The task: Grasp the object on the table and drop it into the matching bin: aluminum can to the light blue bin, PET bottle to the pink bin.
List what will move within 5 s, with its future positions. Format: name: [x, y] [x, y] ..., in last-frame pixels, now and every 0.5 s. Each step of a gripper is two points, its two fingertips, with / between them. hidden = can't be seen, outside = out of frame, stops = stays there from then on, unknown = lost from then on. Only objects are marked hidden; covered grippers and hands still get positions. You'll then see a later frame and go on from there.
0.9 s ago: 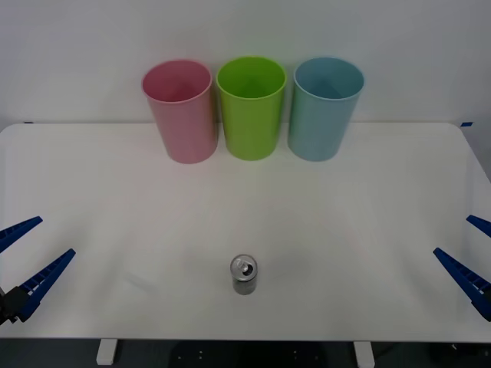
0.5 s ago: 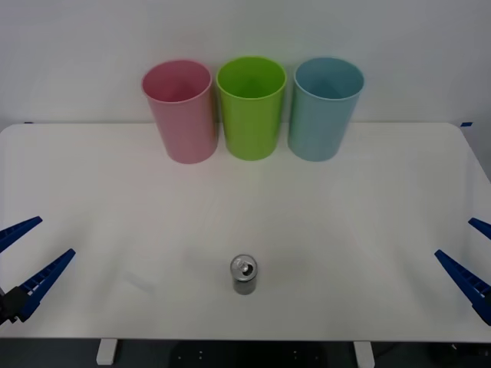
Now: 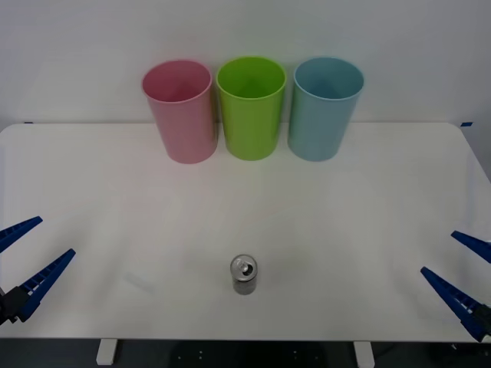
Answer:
aluminum can: [244, 274] [244, 274] [244, 274] [244, 274] [244, 274] [244, 274] [244, 274] [245, 273] [246, 271] [247, 268] [257, 250]
robot's right gripper: [428, 268]/[456, 235] [392, 309]/[410, 265] [345, 318]/[359, 269] [303, 313]/[316, 264] [268, 303]/[287, 257] [253, 303]/[273, 258] [238, 297]/[261, 254] [225, 290]/[250, 248] [226, 283]/[243, 254] [236, 266]/[238, 263] [245, 251]/[247, 248]

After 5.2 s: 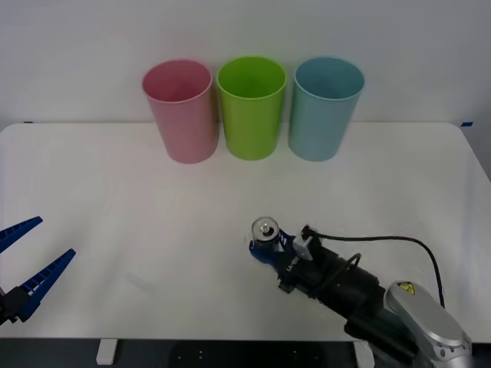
aluminum can: [264, 239] [298, 199] [333, 154] [357, 113] [358, 81] [360, 49] [356, 31] [347, 32] hidden hidden hidden
robot's right gripper: [253, 236]/[255, 233] [284, 192]/[287, 190] [320, 149]/[323, 147] [345, 95]/[347, 93] [358, 54]/[360, 53] [353, 29]/[355, 28] [340, 26]/[343, 26] [333, 28]/[341, 27] [318, 31]/[358, 25] [316, 53]/[358, 41] [325, 110]/[362, 86]

